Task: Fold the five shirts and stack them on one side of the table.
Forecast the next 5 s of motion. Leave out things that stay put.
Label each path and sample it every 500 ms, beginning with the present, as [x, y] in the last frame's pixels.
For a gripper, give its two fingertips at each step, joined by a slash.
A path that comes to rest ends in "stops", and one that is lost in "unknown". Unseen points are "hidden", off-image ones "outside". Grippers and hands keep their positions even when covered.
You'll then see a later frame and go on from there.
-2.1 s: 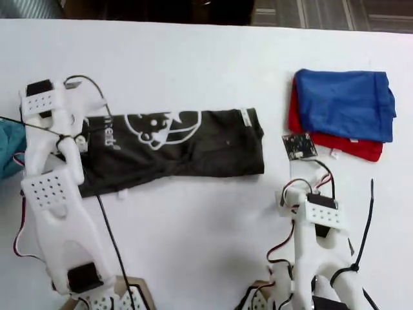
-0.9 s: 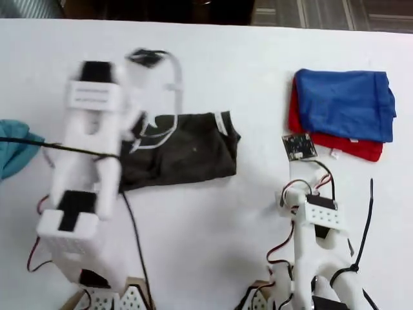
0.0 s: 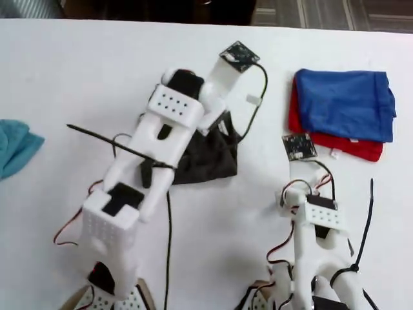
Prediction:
left gripper: [206, 135]/[201, 132] [216, 129]/[199, 121] [127, 90]/[109, 85] [78, 158]/[65, 159] [58, 193]/[48, 197] [62, 192]/[52, 196] stops
right gripper: [288, 195]/[296, 194] [288, 195]/[296, 194] [288, 195]/[296, 194] [242, 165]/[252, 160] [193, 144]/[205, 136] [182, 143]/[194, 134] [203, 148]/[210, 143] [247, 150]/[252, 146] [199, 145]/[211, 137] [217, 123]/[223, 119] [217, 114]/[227, 110]

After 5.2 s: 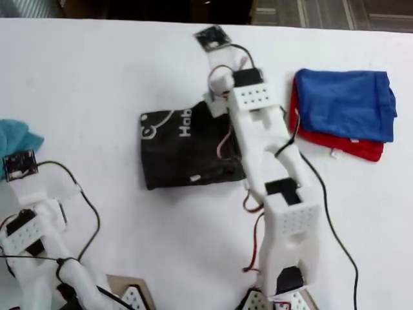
right gripper: [217, 111]/[228, 107] [226, 113]/[232, 110] [234, 110]/[242, 106] [223, 136]/[234, 131] [224, 171]/[234, 166] [237, 166]/[247, 162] [239, 159]/[251, 155] [234, 151]/[248, 147] [229, 144]/[246, 139] [228, 142]/[244, 137] [227, 137]/[243, 131]

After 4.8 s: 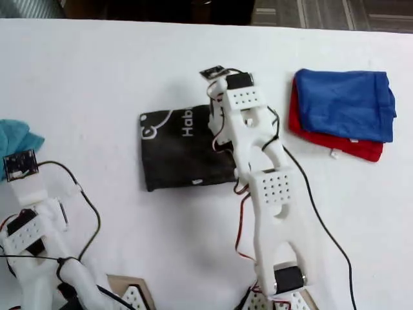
black shirt with white print: [195, 146] [195, 146] [195, 146] [195, 146] [195, 146] [210, 139] [259, 117] [309, 101] [329, 100] [340, 100] [344, 101]
right gripper: [228, 141]/[243, 136] [225, 130]/[243, 125] [222, 138]/[238, 132] [221, 142]/[233, 137] [223, 142]/[230, 138] [240, 132]/[246, 129] [284, 112]/[290, 108] [328, 100]/[334, 96] [356, 97]/[362, 93] [372, 97]/[378, 93] [376, 103]/[382, 99]

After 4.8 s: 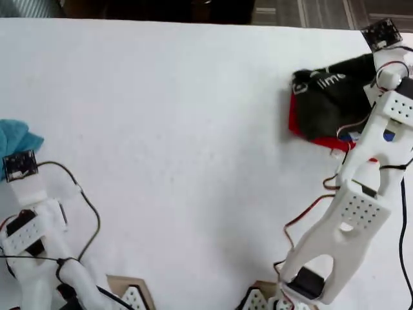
right gripper: [379, 99]/[385, 95] [370, 109]/[376, 105] [378, 105]/[386, 103] [382, 100]/[391, 100] [370, 92]/[379, 92] [387, 100]/[394, 99] [380, 97]/[389, 96] [366, 102]/[379, 100] [359, 107]/[372, 105] [361, 111]/[374, 108] [360, 112]/[371, 110]

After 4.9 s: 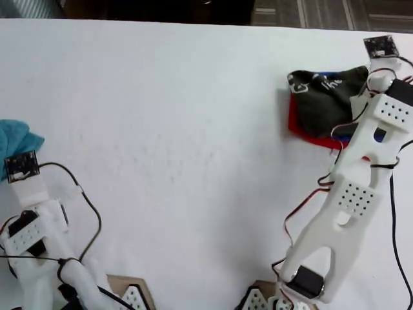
right gripper: [360, 112]/[372, 110] [361, 111]/[367, 109] [363, 98]/[369, 98] [366, 80]/[372, 81] [367, 71]/[377, 74] [362, 76]/[374, 79] [350, 87]/[363, 89] [353, 74]/[361, 75] [369, 55]/[376, 56] [367, 65]/[373, 67] [367, 67]/[374, 68]

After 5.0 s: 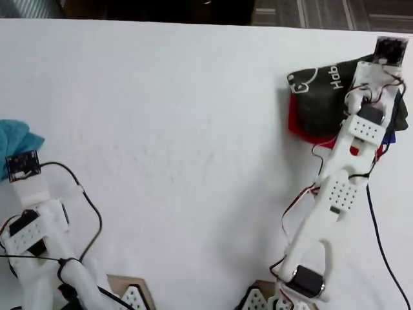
black shirt with white print: [347, 98] [347, 98] [347, 101] [347, 105] [347, 107] [347, 107] [345, 107] [341, 108] stops
right gripper: [367, 67]/[374, 68] [378, 84]/[387, 87] [382, 110]/[389, 114] [382, 120]/[390, 124] [361, 107]/[373, 109] [330, 112]/[340, 114] [318, 111]/[327, 112] [312, 99]/[321, 101] [318, 121]/[327, 123] [333, 118]/[342, 120] [342, 109]/[351, 112]

